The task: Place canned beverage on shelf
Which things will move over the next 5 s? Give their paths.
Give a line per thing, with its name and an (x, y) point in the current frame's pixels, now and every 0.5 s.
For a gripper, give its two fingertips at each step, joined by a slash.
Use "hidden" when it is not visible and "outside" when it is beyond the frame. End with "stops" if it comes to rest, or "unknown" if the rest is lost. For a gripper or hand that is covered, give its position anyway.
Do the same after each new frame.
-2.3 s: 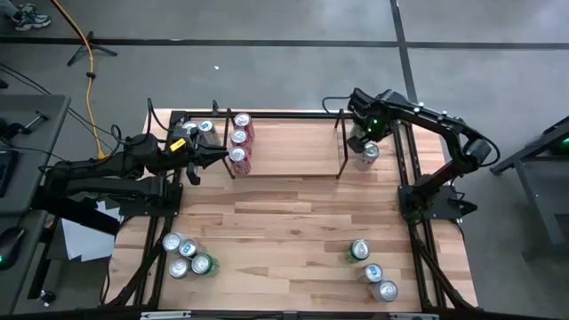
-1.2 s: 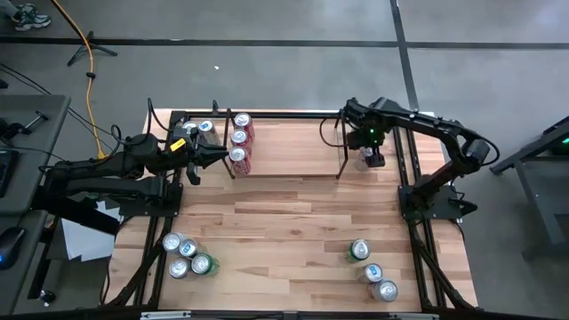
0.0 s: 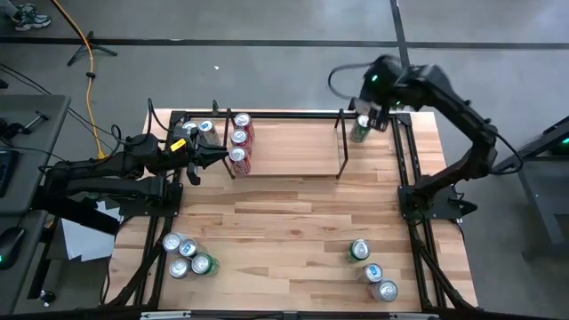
silver and red soda can: (363, 106) (324, 133) (297, 157) (302, 158) (321, 155) (319, 158) stops
robot's right gripper: (371, 109)/(378, 93) (326, 122)/(333, 107) (302, 160)/(308, 146) (302, 160)/(310, 148) (317, 156)/(329, 145) (314, 159)/(326, 148) (310, 157)/(321, 145) (303, 151)/(316, 135) (312, 151)/(319, 129) (336, 161)/(339, 145) (331, 156)/(332, 156)

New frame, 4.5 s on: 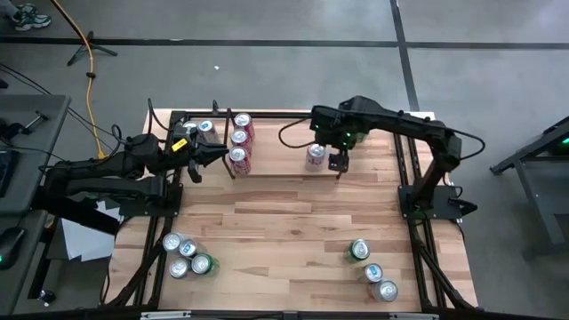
silver and red soda can: (316, 157) (316, 157) (305, 156) (294, 154) (282, 154) (270, 155) (265, 157) (261, 159) stops
robot's right gripper: (336, 161)/(339, 145) (331, 156)/(332, 156) (321, 153)/(321, 153) (305, 153)/(305, 153) (292, 143)/(292, 143) (278, 145)/(278, 145) (272, 153)/(272, 153) (269, 154)/(269, 154) (294, 143)/(294, 143) (309, 151)/(309, 151) (315, 146)/(315, 146)

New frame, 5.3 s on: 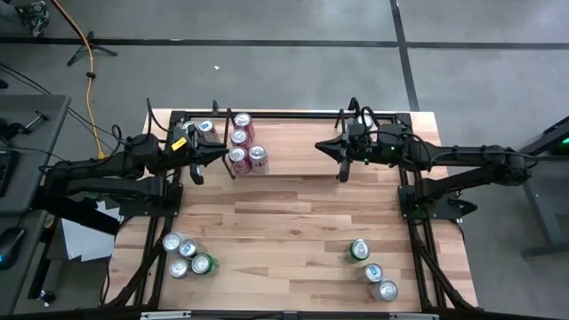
silver and red soda can: (194, 135) (194, 135) (194, 135) (194, 136) (195, 137) (195, 138) (195, 144) (198, 154) stops
robot's left gripper: (227, 146)/(227, 146) (232, 135)/(237, 145) (187, 114)/(206, 123) (176, 122)/(193, 134) (180, 123)/(196, 134) (186, 125)/(201, 137) (187, 135)/(200, 149) (190, 146)/(203, 159) (189, 139)/(202, 153) (190, 143)/(202, 156) (187, 151)/(199, 163)

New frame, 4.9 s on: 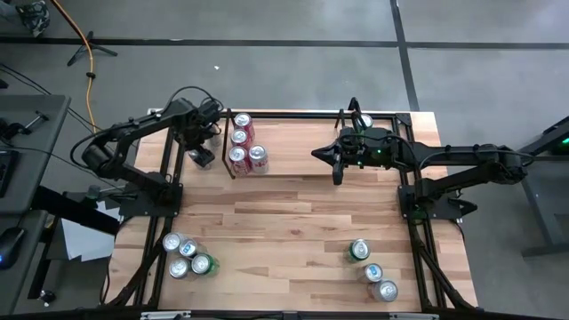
silver and red soda can: (199, 156) (195, 135) (192, 113) (216, 124) (255, 159) (273, 179) (281, 187) (289, 195) (303, 194) (321, 193) (310, 175)
robot's left gripper: (187, 151)/(199, 163) (192, 152)/(200, 159) (185, 136)/(195, 144) (199, 125)/(207, 134) (253, 153)/(251, 169) (273, 167)/(266, 179) (282, 176)/(274, 187) (284, 176)/(276, 187) (283, 171)/(276, 188) (234, 149)/(238, 170) (223, 138)/(232, 152)
robot's right gripper: (311, 153)/(311, 153) (311, 153)/(311, 153) (308, 156)/(308, 156) (299, 148)/(300, 138) (288, 170)/(287, 150) (282, 184)/(279, 167) (280, 203)/(275, 186) (285, 207)/(279, 194) (296, 207)/(289, 195) (321, 203)/(316, 192) (311, 210)/(311, 197)

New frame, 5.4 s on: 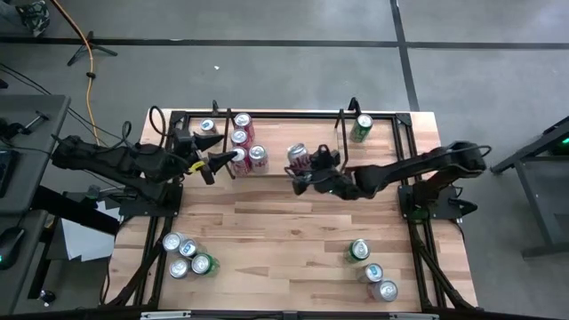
silver and red soda can: (300, 160) (292, 155) (293, 146) (286, 148) (282, 154) (287, 151) (298, 144) (296, 151) (291, 156) (286, 160) (282, 157)
robot's left gripper: (224, 136)/(232, 149) (213, 126)/(220, 138) (208, 123)/(215, 135) (209, 124)/(215, 135) (214, 127)/(221, 138) (214, 126)/(221, 138) (222, 131)/(230, 148) (257, 143)/(262, 161) (275, 145)/(278, 164) (286, 145)/(288, 164) (276, 138)/(279, 153)
robot's right gripper: (291, 165)/(304, 156) (282, 156)/(297, 150) (283, 146)/(297, 142) (278, 150)/(293, 142) (277, 160)/(292, 150) (286, 167)/(297, 157) (302, 153)/(312, 140) (294, 168)/(297, 151) (288, 177)/(289, 160) (285, 178)/(287, 161) (288, 177)/(290, 155)

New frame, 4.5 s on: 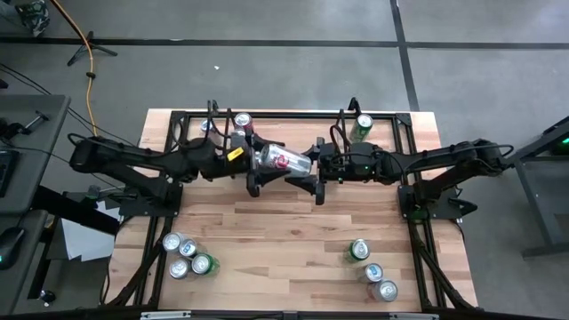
silver and red soda can: (286, 160) (282, 157) (263, 119) (269, 125) (266, 135) (266, 137) stops
robot's left gripper: (286, 145)/(288, 164) (276, 138)/(279, 153) (257, 106)/(265, 119) (271, 110)/(278, 123) (269, 119)/(276, 131) (265, 122)/(271, 133) (267, 124)/(273, 136) (267, 126)/(273, 137) (267, 126)/(273, 137) (266, 125)/(274, 138) (276, 103)/(285, 117)
robot's right gripper: (285, 178)/(287, 161) (288, 177)/(290, 155) (309, 160)/(313, 142) (311, 163)/(317, 148) stops

